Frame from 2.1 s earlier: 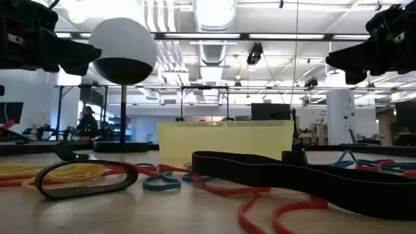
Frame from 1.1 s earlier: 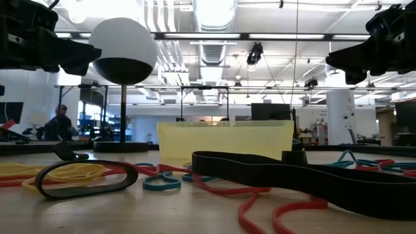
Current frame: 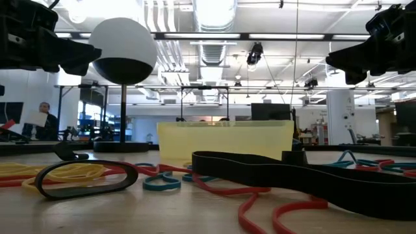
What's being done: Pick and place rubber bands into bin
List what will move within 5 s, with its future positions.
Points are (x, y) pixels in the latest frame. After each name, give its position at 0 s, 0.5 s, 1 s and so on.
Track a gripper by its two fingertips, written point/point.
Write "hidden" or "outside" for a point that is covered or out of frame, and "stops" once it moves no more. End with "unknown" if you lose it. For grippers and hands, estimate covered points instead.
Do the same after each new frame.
small black rubber band: (70, 153) (70, 153) (70, 153) (70, 153) (70, 153) (70, 153) (70, 153) (71, 154) (73, 151) (76, 146) (123, 110)
robot's left gripper: (100, 61)/(92, 58) (100, 60)/(93, 58) (94, 31)/(85, 25) (95, 33)/(86, 25) (84, 113)/(73, 110) (108, 135)/(101, 136) (78, 144)/(71, 145) (64, 149)/(57, 150) (63, 152)/(56, 153) (60, 155)/(60, 155) (123, 114)/(123, 114)
robot's right gripper: (327, 58)/(324, 61) (327, 50)/(324, 52) (326, 43)/(324, 48) (316, 61)/(314, 66) (288, 18)/(284, 22) (295, 10)/(284, 21) (319, 37)/(306, 47) (324, 34)/(310, 45) (324, 33)/(310, 44) (324, 35)/(310, 45) (324, 38)/(311, 48)

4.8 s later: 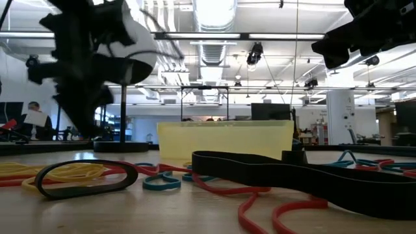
small black rubber band: (94, 131) (181, 69) (205, 98) (211, 136) (218, 152) stops
robot's left gripper: (91, 133)/(91, 133) (181, 77)/(181, 77) (201, 104)/(201, 104) (206, 96)/(209, 99) (186, 90)/(185, 92) (149, 77)/(143, 74) (138, 92)/(133, 91) (132, 85)/(128, 83) stops
robot's right gripper: (324, 38)/(311, 48) (324, 38)/(311, 48) (324, 39)/(311, 49) (325, 42)/(311, 51) (321, 49)/(307, 60) (314, 55)/(292, 71) (330, 109)/(299, 118) (322, 154)/(295, 153) (313, 159)/(303, 158) (310, 160)/(301, 159) (326, 161)/(305, 160)

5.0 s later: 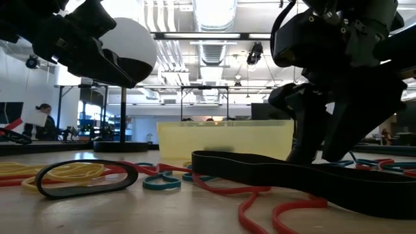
short wide black rubber band: (299, 158) (298, 145) (297, 133) (278, 81) (258, 99) (247, 144) (245, 153) stops
robot's left gripper: (134, 84)/(129, 81) (134, 84)/(129, 81) (134, 84)/(129, 82) (134, 84)/(129, 82) (134, 83)/(129, 81) (127, 86)/(118, 82) (141, 110)/(128, 109) (136, 97)/(123, 94) (132, 94)/(119, 90) stops
robot's right gripper: (326, 161)/(305, 160) (312, 164)/(295, 161) (301, 156)/(301, 156) (272, 82)/(272, 82) (253, 99)/(252, 99) (256, 96)/(251, 98) (264, 73)/(249, 81) (237, 134)/(224, 136) (216, 147)/(207, 146) (217, 150)/(209, 149) (217, 152)/(210, 151)

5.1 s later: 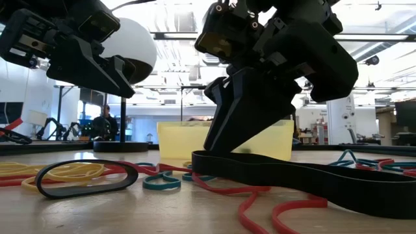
large black rubber band: (311, 181) (311, 181) (300, 165) (269, 126) (238, 87) (233, 110) (232, 125) (230, 138) (228, 146) stops
robot's left gripper: (131, 94)/(118, 90) (131, 94)/(118, 90) (131, 94)/(118, 90) (131, 94)/(118, 91) (131, 94)/(118, 91) (130, 97)/(117, 93) (130, 97)/(117, 94) (133, 89)/(120, 85) (117, 104)/(94, 95) (98, 117)/(74, 98) (100, 144)/(82, 125)
robot's right gripper: (217, 153)/(210, 152) (218, 156)/(213, 155) (217, 159)/(217, 159) (216, 100)/(216, 100) (227, 49)/(227, 49) (229, 82)/(229, 82) (235, 109)/(235, 109) (232, 109)/(231, 108) (245, 76)/(238, 78) (272, 46)/(266, 48) (295, 59)/(290, 58)

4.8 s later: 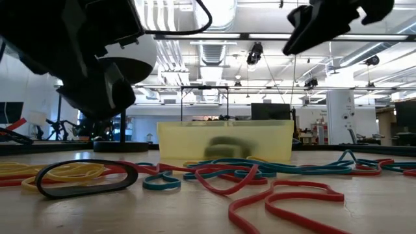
oval black rubber band: (86, 179) (86, 179) (86, 179) (86, 179) (86, 179) (86, 179) (116, 123) (146, 68) (179, 30) (220, 65) (222, 90)
robot's left gripper: (106, 114)/(85, 89) (105, 145)/(90, 126) (111, 150)/(106, 136) (87, 152)/(80, 140) (54, 154)/(40, 142) (67, 175)/(56, 170) (77, 169)/(73, 167) (88, 124)/(88, 123) (196, 32)/(197, 32) (221, 68)/(221, 68) (222, 93)/(222, 93)
robot's right gripper: (291, 55)/(285, 56) (297, 59)/(292, 58) (307, 57)/(302, 56) (310, 58)/(304, 57) (312, 62)/(306, 60) (311, 62)/(306, 60) (312, 62)/(307, 61) (312, 62)/(307, 61) (312, 62)/(307, 61) (314, 68)/(309, 67) (316, 75)/(312, 73)

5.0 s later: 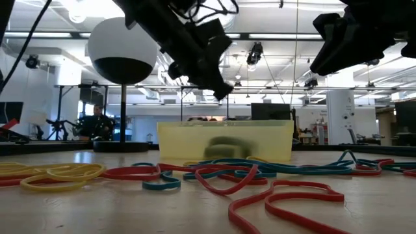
oval black rubber band: (222, 90) (226, 147) stops
thin teal rubber band: (350, 161) (350, 161) (350, 161) (350, 161) (350, 162) (350, 163) (346, 151) (324, 88) (280, 73) (245, 92) (236, 132)
robot's left gripper: (222, 93)/(222, 93) (219, 96)/(224, 96) (205, 65)/(208, 63) (171, 33)/(170, 29) (148, 36)/(146, 33) (147, 38)/(146, 34) (146, 39)/(145, 36) (145, 42)/(143, 39) (145, 45)/(144, 44) (144, 55)/(143, 55) (139, 66)/(138, 67)
robot's right gripper: (316, 75)/(312, 73) (316, 75)/(312, 73) (325, 75)/(320, 74) (343, 116)/(336, 116) (349, 154)/(335, 151) (346, 165)/(335, 162) (335, 142)/(335, 142) (308, 54)/(308, 54) (266, 9)/(266, 9) (238, 75)/(238, 75) (235, 103)/(234, 104)

